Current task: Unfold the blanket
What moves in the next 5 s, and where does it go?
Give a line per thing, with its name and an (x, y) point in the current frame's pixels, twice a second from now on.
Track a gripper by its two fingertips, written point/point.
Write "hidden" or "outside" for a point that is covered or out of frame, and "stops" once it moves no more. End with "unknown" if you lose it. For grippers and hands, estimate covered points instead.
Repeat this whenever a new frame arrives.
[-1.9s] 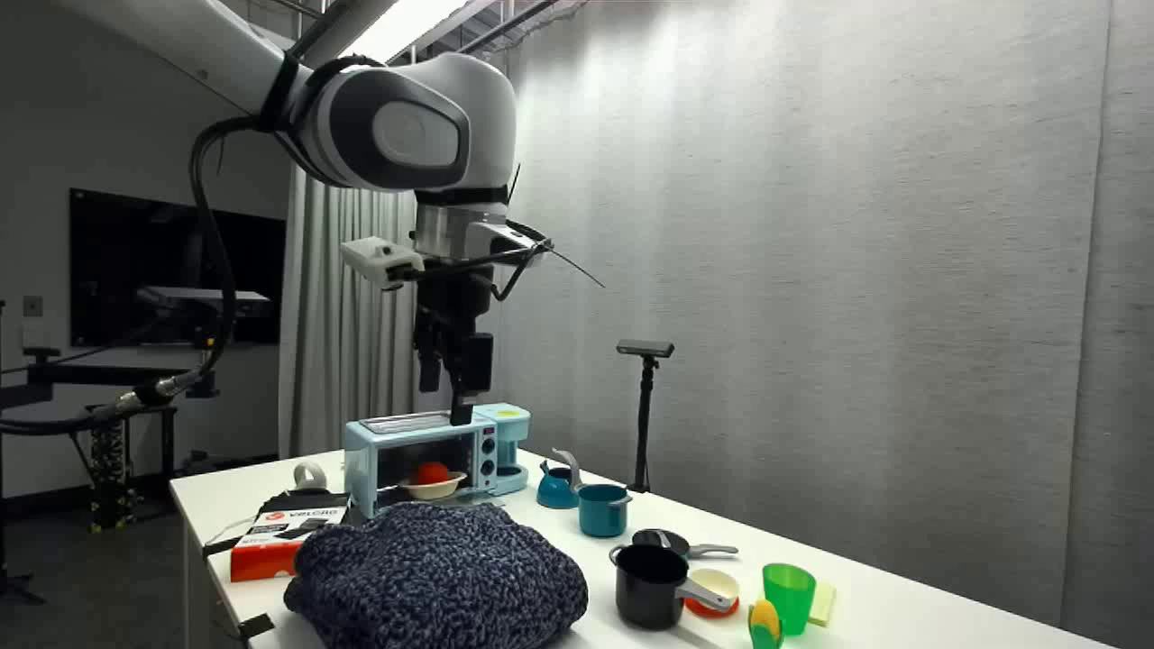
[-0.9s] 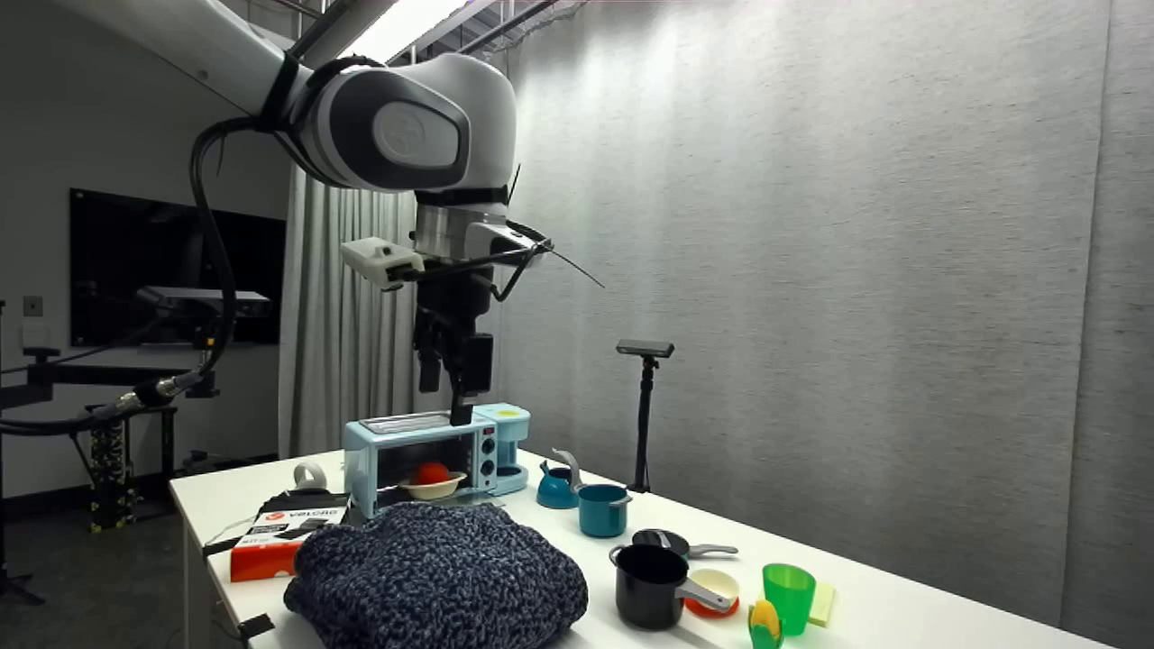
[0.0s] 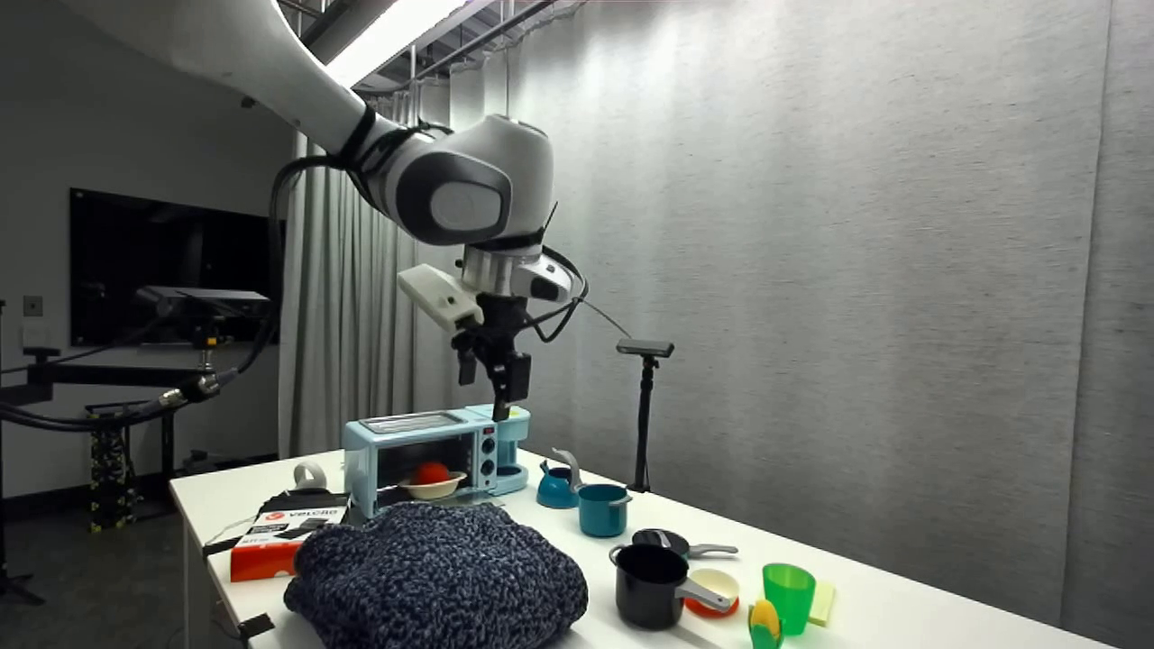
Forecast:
black two-finger gripper: (465, 384)/(499, 420) (450, 424)/(488, 467) (449, 427)/(487, 471) (444, 431)/(483, 473) (430, 438)/(471, 474) (422, 450)/(463, 481) (421, 476)/(460, 501) (418, 499)/(456, 518) (424, 507)/(447, 520) (441, 511)/(450, 517) (464, 503)/(471, 507)

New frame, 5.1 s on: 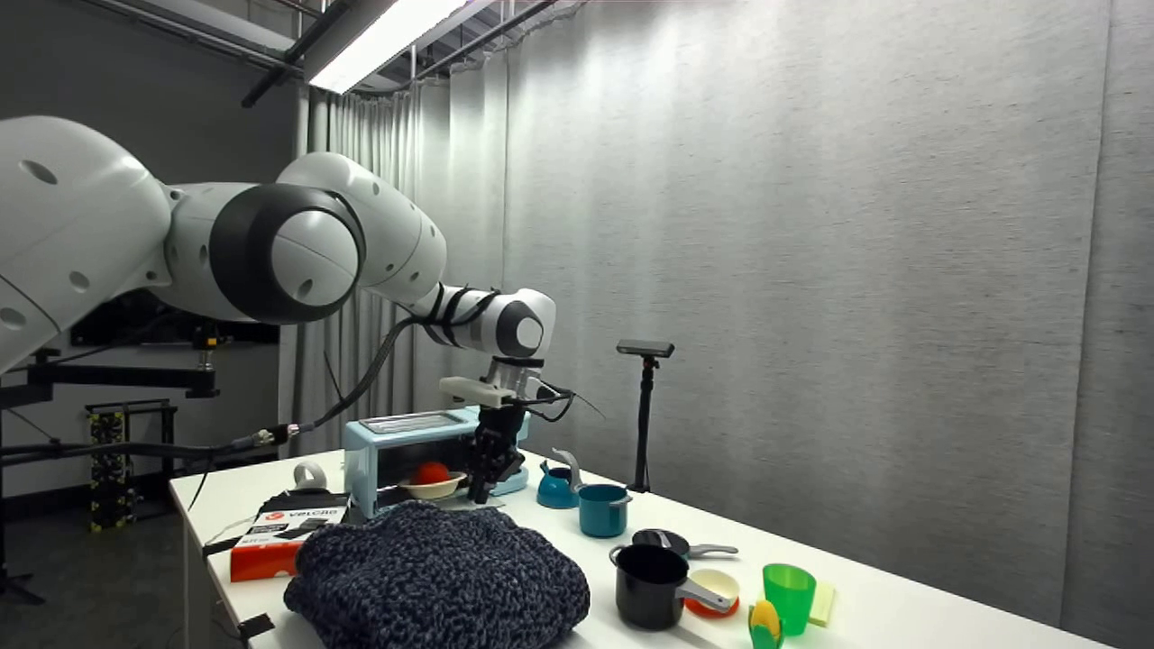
dark blue knitted blanket: (438, 580) (438, 580) (438, 580) (438, 580) (438, 580) (439, 580) (443, 579) (449, 575) (456, 567) (461, 572) (467, 584)
black two-finger gripper: (471, 499)/(478, 503) (439, 473)/(463, 497) (395, 487)/(433, 512) (387, 500)/(434, 520) (401, 505)/(442, 522) (416, 505)/(446, 519) (441, 501)/(457, 508) (473, 483)/(480, 486) (508, 460)/(515, 465) (534, 491)/(539, 503) (541, 561)/(543, 574)

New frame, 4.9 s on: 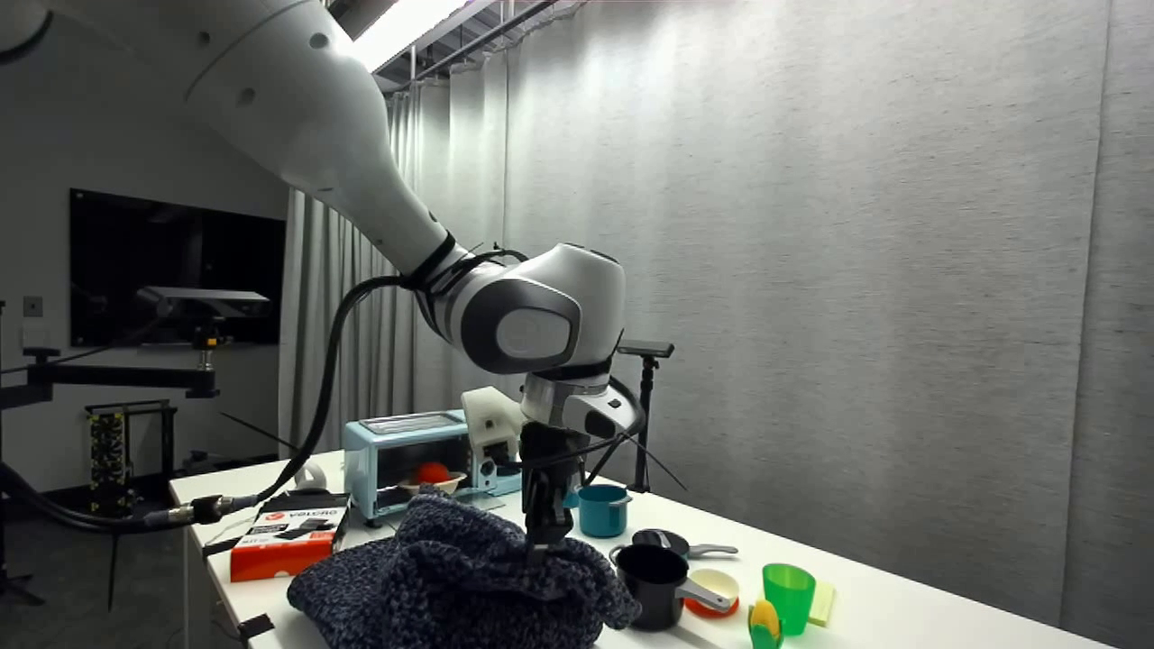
dark blue knitted blanket: (465, 584) (475, 586) (491, 586) (488, 586) (460, 586) stops
black two-finger gripper: (537, 559)/(539, 572) (563, 574)/(564, 590) (600, 572)/(603, 589) (615, 581)/(621, 605) (599, 551)/(614, 591) (533, 482)/(550, 512) (473, 461)/(504, 494) (449, 458)/(488, 488) (440, 482)/(484, 503) (438, 492)/(484, 510) (432, 501)/(481, 519)

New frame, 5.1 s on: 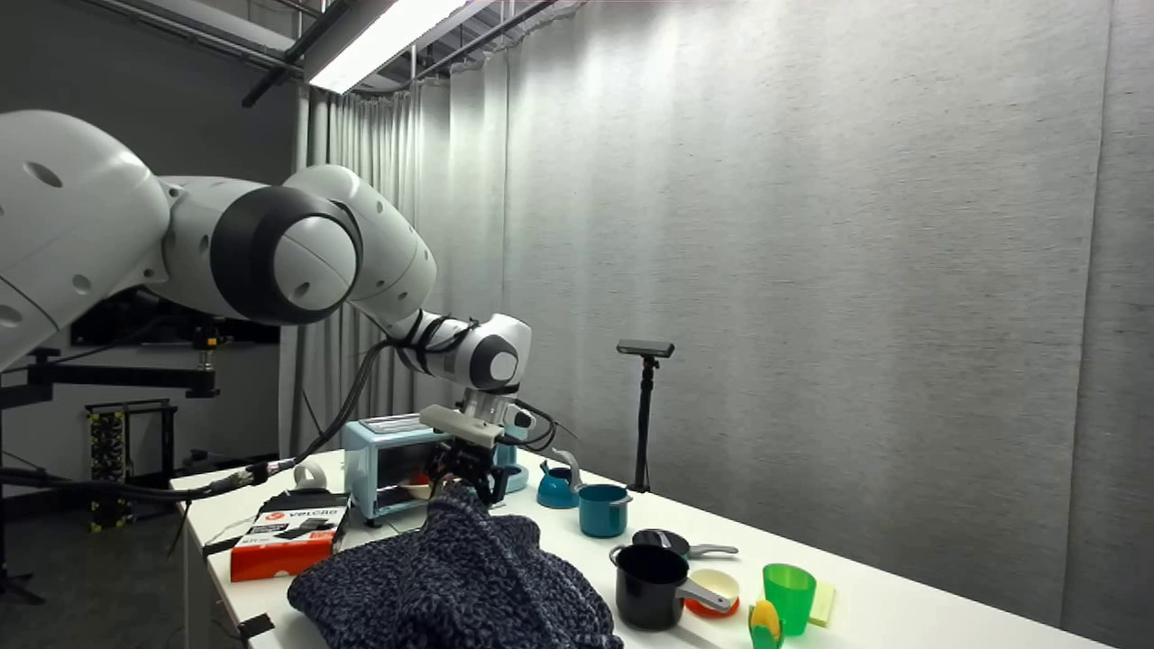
dark blue knitted blanket: (460, 586) (460, 586) (460, 583) (463, 586) (467, 591) (471, 595) (479, 602) (476, 600) stops
black two-finger gripper: (429, 505)/(480, 523) (446, 511)/(462, 519) (467, 494)/(476, 500) (490, 514)/(498, 523) (515, 549)/(521, 562) (541, 585)/(547, 601) (590, 613)/(597, 631) (597, 586)/(606, 618) (611, 568)/(629, 605) (581, 541)/(597, 576) (552, 514)/(566, 546)

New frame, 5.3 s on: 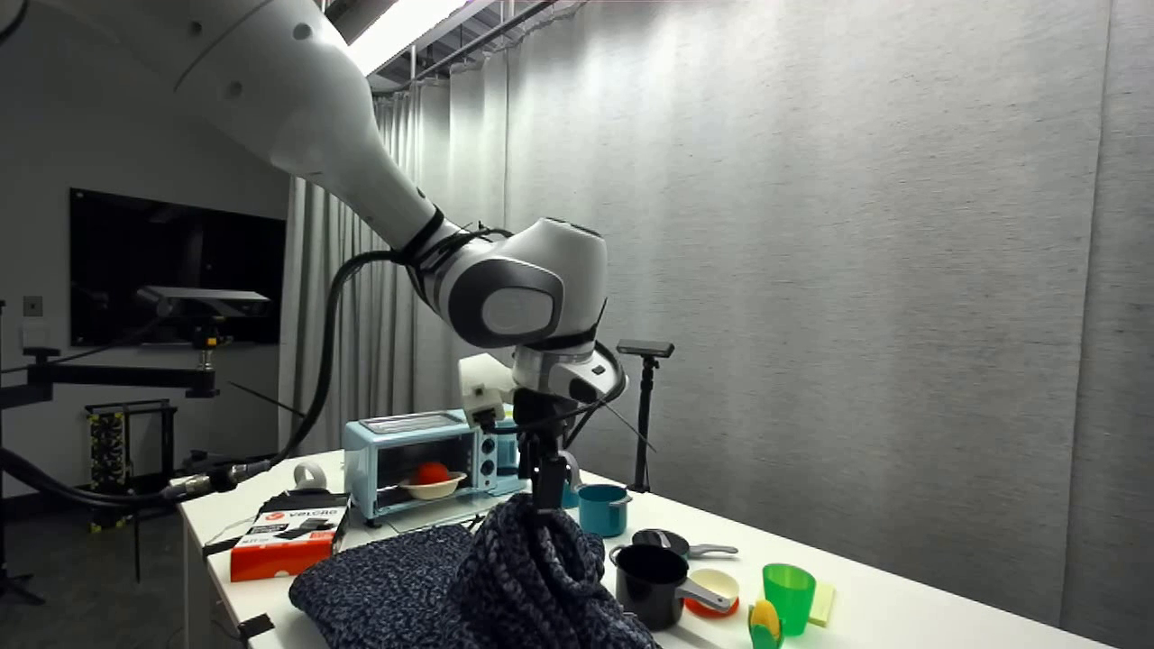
black two-finger gripper: (532, 496)/(545, 526) (500, 509)/(510, 537) (499, 491)/(521, 508) (473, 480)/(506, 493) (453, 488)/(498, 485) (432, 497)/(490, 477) (432, 514)/(500, 489) (460, 526)/(527, 497) (500, 536)/(557, 494) (514, 535)/(574, 481) (491, 483)/(539, 432)

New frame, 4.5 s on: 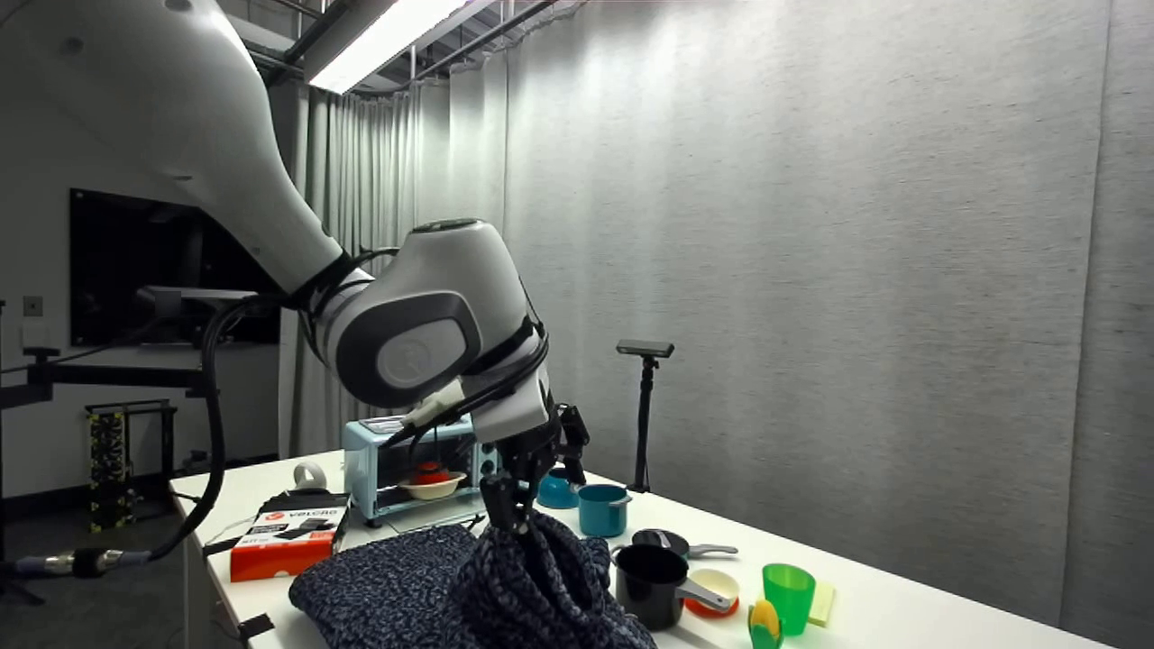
dark blue knitted blanket: (478, 589) (478, 586) (478, 588) (478, 588) (478, 588) (478, 588) (477, 591) (477, 594) (479, 598) (489, 604) (494, 610)
black two-finger gripper: (516, 539)/(577, 485) (492, 483)/(539, 432) (481, 480)/(536, 429) (481, 499)/(534, 451) (481, 518)/(532, 472) (482, 536)/(530, 494) (487, 553)/(521, 522) (492, 569)/(513, 551) (511, 583)/(521, 575) (566, 595)/(577, 586) (598, 623)/(609, 612)

